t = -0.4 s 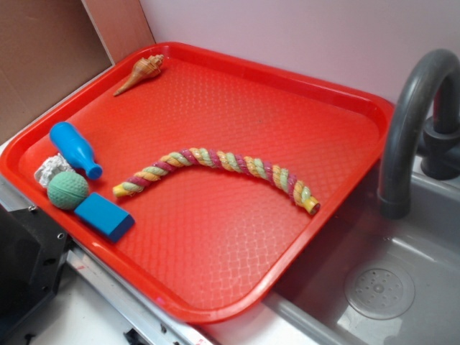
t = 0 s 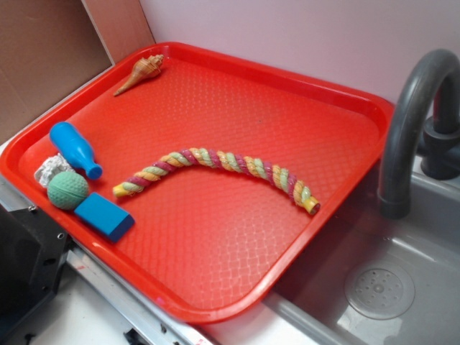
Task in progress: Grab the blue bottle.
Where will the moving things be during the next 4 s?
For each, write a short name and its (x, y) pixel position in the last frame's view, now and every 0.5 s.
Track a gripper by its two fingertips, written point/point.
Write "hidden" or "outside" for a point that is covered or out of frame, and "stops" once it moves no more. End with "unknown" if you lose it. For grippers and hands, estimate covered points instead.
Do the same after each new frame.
blue bottle: (75, 149) (75, 149) (75, 149) (73, 150) (71, 151) (69, 146) (71, 113) (72, 80) (73, 60)
green ball: (68, 190) (68, 190) (68, 190) (68, 190) (68, 190) (70, 187) (79, 171) (89, 155) (95, 146)
robot's right gripper: outside outside (5, 68)/(63, 40) (21, 111)/(74, 87) (27, 143)/(77, 120) (44, 164)/(91, 140) (55, 167)/(96, 146) (55, 124)/(93, 105) (85, 29)/(125, 19)

